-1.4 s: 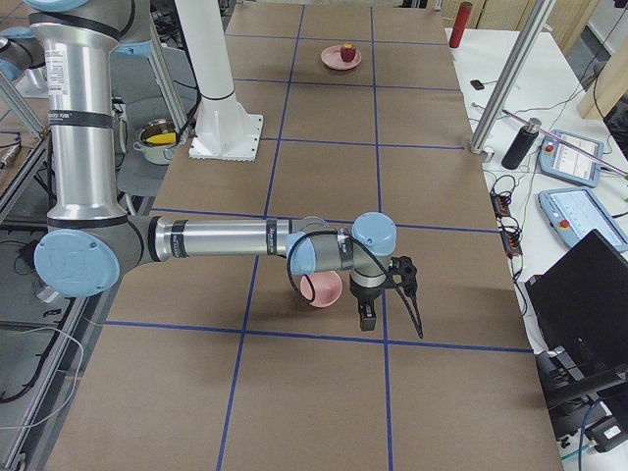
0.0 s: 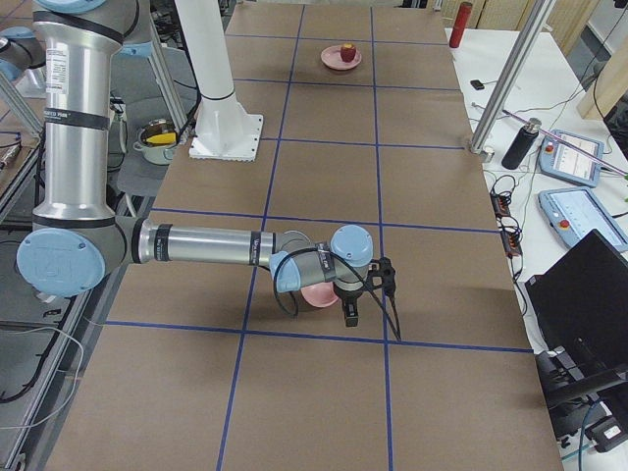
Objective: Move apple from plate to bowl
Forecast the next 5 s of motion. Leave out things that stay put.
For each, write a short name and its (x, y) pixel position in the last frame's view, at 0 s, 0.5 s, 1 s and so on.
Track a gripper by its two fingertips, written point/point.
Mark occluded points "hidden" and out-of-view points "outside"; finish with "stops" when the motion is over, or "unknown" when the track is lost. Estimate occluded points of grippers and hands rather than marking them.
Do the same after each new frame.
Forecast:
pink bowl: (321, 288) (321, 288) (321, 288) (321, 288) hidden hidden hidden (355, 130) (351, 131) (346, 132) (341, 133)
robot's right gripper: (345, 288)/(350, 320) (321, 291)/(323, 321) (315, 297)/(318, 319) (323, 298)/(323, 300) (350, 265)/(351, 266) (377, 202)/(378, 203) (374, 162)/(374, 163) (356, 143)/(356, 144) (341, 139)/(341, 140) (337, 142)/(337, 143) (339, 140)/(337, 146)

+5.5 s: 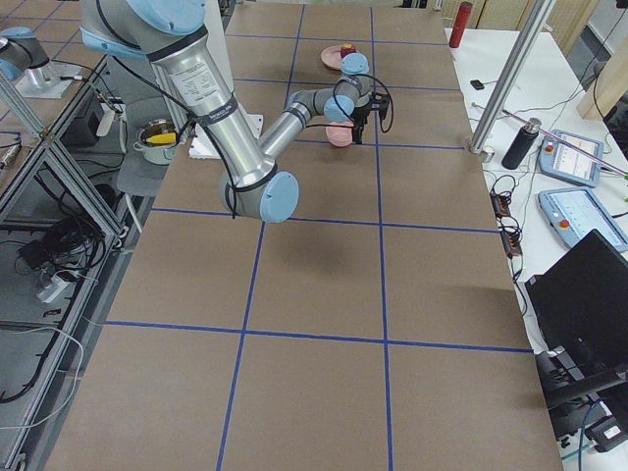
red apple: (347, 53) (347, 53) (347, 53) (347, 53) (347, 53) (347, 53) (347, 53) (347, 53) (353, 58) (360, 64) (362, 75)
robot's left gripper: outside outside outside/(356, 3) (358, 21)/(355, 28) (353, 39)/(349, 47) (350, 47)/(344, 56) (348, 51)/(342, 60) (348, 54)/(343, 63) (350, 55)/(345, 63) (359, 57)/(356, 65) (360, 77)/(359, 86)
robot's right gripper: (363, 125)/(358, 144) (399, 164)/(400, 185) (396, 235)/(405, 262) (367, 287)/(378, 318) (353, 301)/(363, 333) stops

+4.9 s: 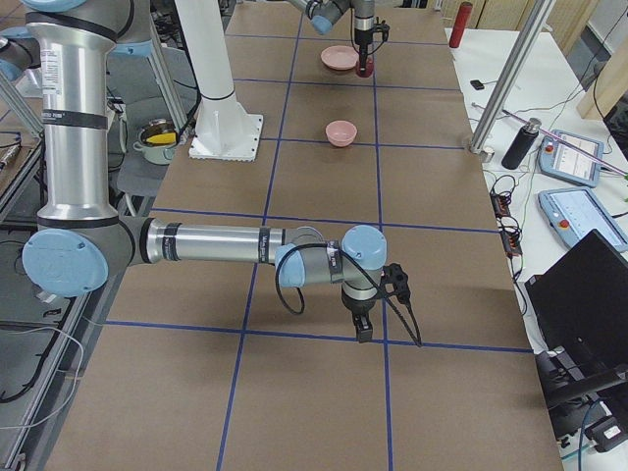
red apple: (364, 68) (356, 93) (348, 113) (341, 129) stops
robot's left gripper: (361, 70)/(360, 78) (352, 96)/(354, 105) (341, 118)/(344, 128) (336, 126)/(338, 138) (336, 128)/(338, 140) (337, 127)/(339, 140) (337, 118)/(338, 131) (342, 77)/(337, 89) (359, 32)/(353, 42) (354, 5)/(349, 14) outside/(345, 2)

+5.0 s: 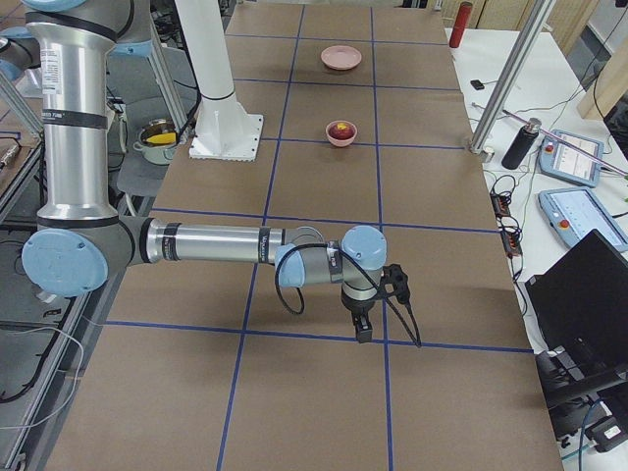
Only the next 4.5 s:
robot's right gripper: (351, 304)/(360, 336) (351, 304)/(360, 336) (351, 304)/(360, 336) (356, 297)/(363, 332) (356, 290)/(361, 326) stops

